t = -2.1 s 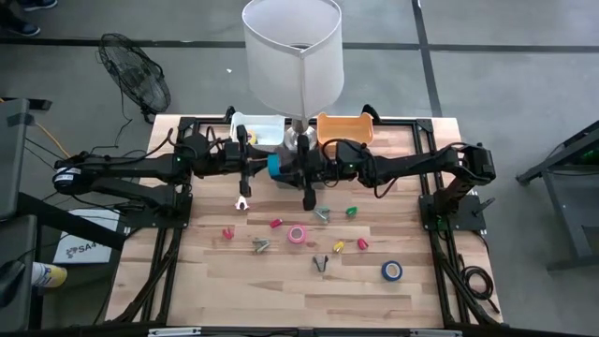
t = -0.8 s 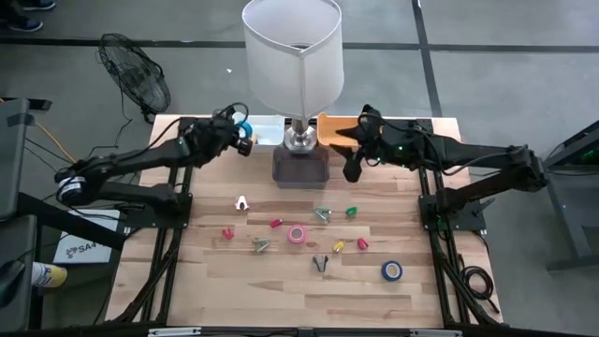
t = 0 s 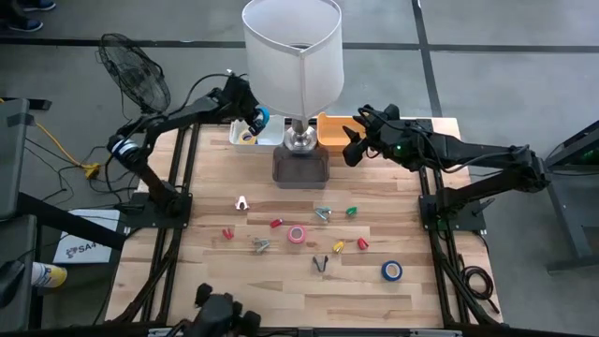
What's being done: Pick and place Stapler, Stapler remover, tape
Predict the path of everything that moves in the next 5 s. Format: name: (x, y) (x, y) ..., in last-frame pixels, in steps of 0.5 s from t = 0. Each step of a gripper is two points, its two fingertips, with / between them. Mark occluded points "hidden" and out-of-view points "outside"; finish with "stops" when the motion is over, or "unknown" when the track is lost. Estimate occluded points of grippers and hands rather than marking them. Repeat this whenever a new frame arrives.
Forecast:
teal tape roll: (261, 116) (263, 123) (265, 128) stops
robot's left gripper: (257, 112)/(258, 113) (259, 122)/(260, 123) (260, 126)/(261, 127) (256, 127)/(261, 132) (251, 126)/(257, 132) (237, 123)/(243, 130) (223, 124)/(229, 132) (224, 142)/(229, 150) (238, 155)/(241, 166) (241, 174)/(243, 185) (254, 195)/(255, 206)
robot's right gripper: (344, 127)/(353, 119) (344, 128)/(354, 119) (344, 128)/(354, 120) (342, 131)/(351, 122) (343, 132)/(352, 123) (343, 131)/(352, 123) (344, 133)/(352, 124) (347, 147)/(354, 138) (359, 172)/(362, 161) (374, 193)/(376, 181) (384, 206)/(390, 196)

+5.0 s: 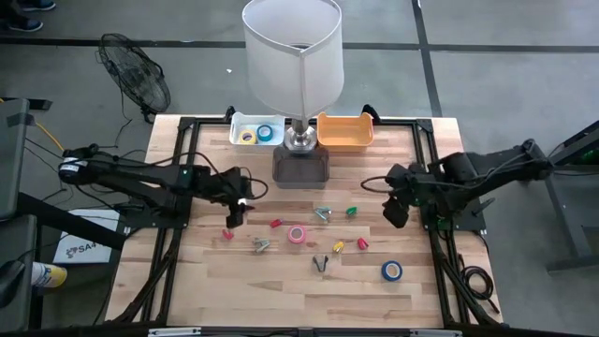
dark blue tape roll: (391, 271) (391, 271) (391, 271) hidden hidden hidden (302, 175) (292, 175) (285, 174) stops
robot's left gripper: (254, 195)/(255, 206) (257, 201)/(256, 212) (257, 203)/(255, 214) (257, 203)/(255, 214) (257, 204)/(255, 215) (270, 204)/(267, 215) (282, 194)/(279, 207) (283, 174)/(283, 187) stops
robot's right gripper: (384, 206)/(390, 196) (385, 248)/(393, 244) (395, 269)/(404, 265) (395, 269)/(405, 266) (398, 268)/(399, 267) (364, 237)/(365, 236) (314, 180)/(315, 179) (289, 170)/(290, 168) (283, 166)/(283, 165) stops

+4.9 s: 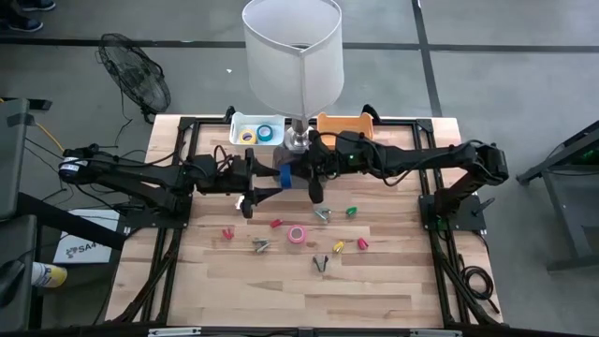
dark blue tape roll: (285, 176) (284, 169) (280, 168) (278, 169) (274, 161) (257, 139) (257, 130) (258, 121) (261, 122) (263, 128) (264, 131)
robot's left gripper: (283, 172)/(283, 188) (282, 167)/(284, 186) (282, 168)/(283, 181) (282, 172)/(283, 175) (279, 164)/(279, 166) (262, 142)/(263, 143) (256, 128)/(257, 129) (262, 125)/(263, 126) (262, 125)/(263, 126) (264, 132)/(265, 134) (266, 134)/(268, 138)
robot's right gripper: (284, 169)/(284, 167) (283, 162)/(283, 160) (279, 162)/(279, 160) (277, 163)/(278, 161) (295, 161)/(297, 150) (326, 138)/(331, 128) (337, 128)/(344, 119) (365, 118)/(374, 111) (382, 111)/(393, 106) stops

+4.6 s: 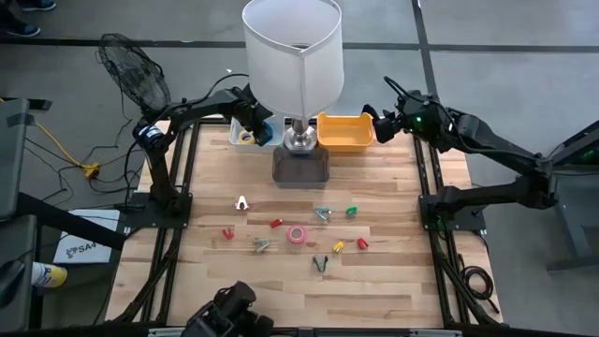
robot's left gripper: (264, 133)/(266, 135) (265, 133)/(268, 138) (256, 127)/(261, 136) (253, 139)/(257, 148) (243, 144)/(249, 154) (237, 156)/(242, 167) (273, 186)/(269, 198) (288, 214)/(278, 224) (298, 228)/(287, 235) (298, 234)/(286, 239) (293, 233)/(288, 236)
robot's right gripper: (384, 112)/(394, 106) (384, 115)/(395, 109) (384, 115)/(394, 109) (388, 118)/(398, 111) (393, 120)/(403, 113) (390, 124)/(399, 117) (387, 129)/(395, 120) (384, 134)/(391, 125) stops

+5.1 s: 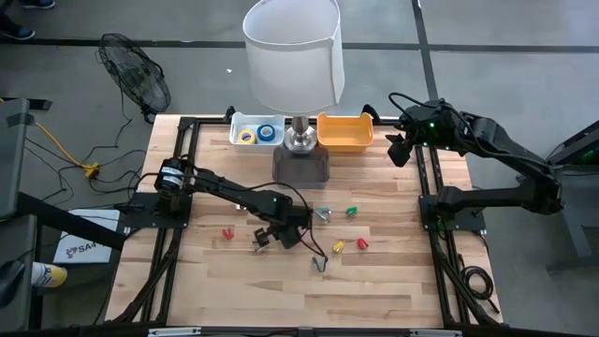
pink tape roll: (297, 232) hidden hidden hidden (251, 123) stops
robot's left gripper: (290, 232)/(287, 234) (282, 207)/(281, 209) (252, 172)/(251, 174) (247, 138)/(247, 140) (251, 124)/(252, 126) (257, 127)/(258, 129) (255, 129)/(257, 132) (252, 124)/(257, 132) (237, 120)/(242, 130) (218, 149)/(223, 158) (224, 182)/(221, 193)
robot's right gripper: (386, 137)/(393, 128) (386, 137)/(394, 128) (387, 136)/(394, 127) (388, 129)/(397, 122) (394, 119)/(404, 114) (395, 117)/(406, 113) (395, 117)/(406, 113) (395, 117)/(406, 113) (392, 121)/(402, 117) (389, 125)/(399, 119) (386, 132)/(393, 123)

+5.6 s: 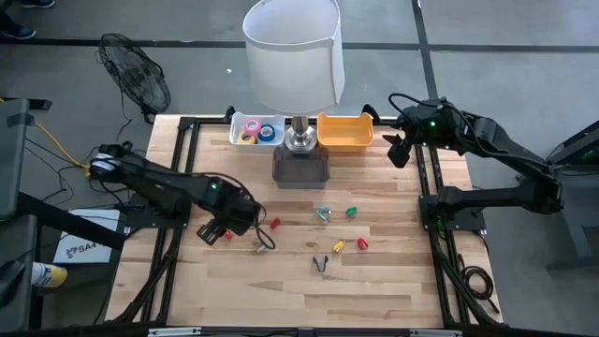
red staple remover: (227, 233) hidden hidden hidden hidden hidden hidden hidden hidden hidden (285, 172)
robot's left gripper: (236, 216)/(227, 227) (241, 226)/(227, 237) (236, 230)/(221, 239) (235, 228)/(224, 235) (235, 231)/(231, 233) (246, 232)/(243, 234) (280, 199)/(280, 202) (289, 162)/(290, 165) (289, 165)/(290, 168) (288, 162)/(290, 169) (285, 161)/(288, 173)

